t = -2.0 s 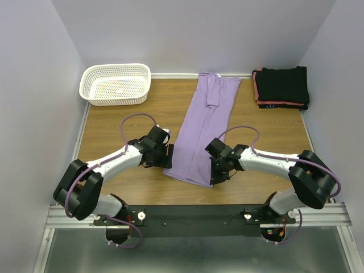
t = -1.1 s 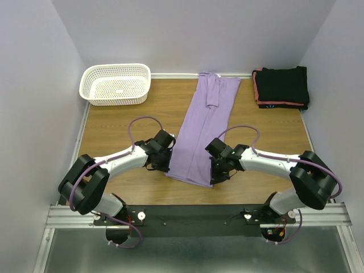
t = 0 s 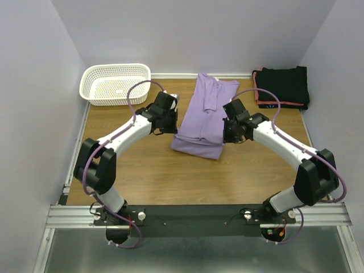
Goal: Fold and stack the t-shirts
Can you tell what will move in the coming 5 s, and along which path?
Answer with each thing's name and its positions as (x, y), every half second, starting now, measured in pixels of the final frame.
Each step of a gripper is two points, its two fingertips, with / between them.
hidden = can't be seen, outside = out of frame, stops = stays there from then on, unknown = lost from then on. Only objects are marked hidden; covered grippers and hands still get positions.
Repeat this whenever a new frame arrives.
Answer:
robot's left gripper: (177, 131)/(177, 131) (183, 118)/(183, 118) (182, 115)/(182, 115) (183, 115)/(183, 115) (184, 112)/(184, 112) (176, 113)/(186, 113) (194, 132)/(194, 132) (192, 140)/(192, 140) (190, 153)/(191, 153) (187, 126)/(187, 126) (187, 121)/(187, 121)
robot's right gripper: (225, 142)/(225, 142) (230, 131)/(230, 131) (230, 123)/(230, 123) (230, 123)/(230, 123) (230, 123)/(230, 123) (224, 114)/(228, 114) (211, 124)/(211, 124) (220, 113)/(220, 113) (219, 113)/(219, 113) (219, 123)/(219, 123) (226, 127)/(226, 127)

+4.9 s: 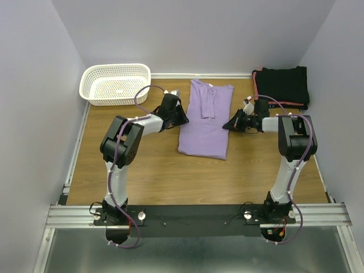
purple t-shirt: (206, 121) (210, 121) (210, 121) (208, 122) (209, 122) (210, 122) (210, 122) (209, 125) (207, 128) stops
robot's left gripper: (187, 120)/(187, 120) (186, 124)/(189, 124) (188, 152)/(188, 152) (184, 154)/(184, 154) (182, 154)/(182, 154) (181, 152)/(183, 152) (193, 118)/(195, 118) (188, 127)/(189, 127) (172, 131)/(181, 129) (173, 138)/(184, 137) (177, 133)/(182, 133)
robot's right gripper: (223, 127)/(223, 127) (226, 128)/(226, 128) (227, 160)/(227, 160) (230, 151)/(230, 151) (224, 158)/(224, 158) (232, 142)/(232, 142) (230, 122)/(230, 122) (230, 125)/(230, 125) (226, 123)/(229, 124) (230, 147)/(235, 149) (232, 149)/(236, 150)

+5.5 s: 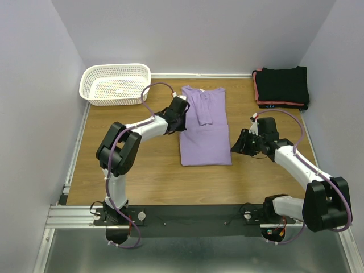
robot's left gripper: (182, 127)/(182, 127) (183, 124)/(184, 124) (181, 121)/(186, 122) (176, 114)/(185, 114) (170, 143)/(183, 144) (170, 147)/(183, 147) (170, 148)/(183, 149) (172, 150)/(184, 151) (174, 154)/(185, 155) (177, 155)/(185, 156) (184, 156)/(184, 156)
robot's right gripper: (232, 150)/(237, 151) (232, 152)/(237, 153) (229, 138)/(233, 139) (218, 129)/(221, 131) (221, 148)/(230, 150) (222, 159)/(231, 160) (223, 160)/(227, 161) (223, 160)/(223, 160) stops

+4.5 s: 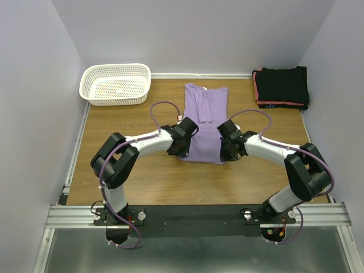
purple t-shirt: (204, 125) (204, 125) (203, 140) (201, 154) (200, 145) (198, 139) (197, 134) stops
robot's left gripper: (177, 155)/(185, 156) (184, 156)/(184, 156) (182, 174)/(182, 174) (186, 192)/(186, 192) (180, 153)/(180, 153) (176, 132)/(176, 132) (175, 129)/(175, 129) (166, 121)/(179, 119) (181, 130)/(184, 131) (177, 113)/(181, 113) (172, 107)/(180, 106)
robot's right gripper: (223, 160)/(223, 160) (223, 160)/(223, 160) (225, 176)/(225, 176) (230, 181)/(230, 181) (227, 146)/(227, 146) (220, 122)/(220, 122) (216, 119)/(216, 119) (216, 114)/(223, 114) (210, 121)/(213, 121) (208, 113)/(211, 114) (203, 106)/(206, 107)

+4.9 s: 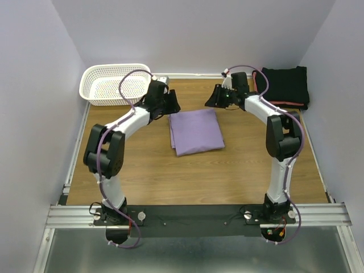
robot's left gripper: (170, 109)/(180, 108) (178, 116)/(181, 116) (171, 111)/(178, 109) (182, 120)/(184, 120) (177, 144)/(177, 144) (155, 126)/(167, 124) (128, 128)/(144, 124) (140, 127)/(157, 127) (199, 131)/(213, 142) (218, 141)/(226, 151) (215, 146)/(220, 154)
robot's right gripper: (205, 105)/(208, 106) (201, 110)/(203, 111) (207, 109)/(209, 111) (208, 122)/(209, 124) (213, 142)/(214, 143) (194, 136)/(195, 136) (184, 146)/(186, 148) (201, 121)/(205, 123) (245, 129)/(255, 137) stops

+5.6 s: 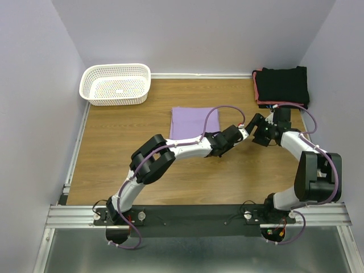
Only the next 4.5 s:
purple t-shirt: (195, 129) (195, 129) (195, 129) (195, 129) (203, 125) (219, 112) (234, 99) (250, 86) (256, 81) (259, 75)
robot's left gripper: (218, 147)/(218, 147) (217, 141)/(217, 141) (218, 141)/(218, 141) (219, 141)/(219, 141) (200, 119)/(211, 125) (143, 120)/(156, 120) (128, 135)/(144, 132) stops
robot's right gripper: (241, 132)/(252, 140) (230, 129)/(237, 139) (208, 122)/(213, 132) (206, 129)/(206, 129) (213, 122)/(213, 122) (233, 102)/(233, 102) (251, 78)/(251, 78) (259, 75)/(259, 75) (262, 72)/(262, 72) (269, 62)/(269, 62)

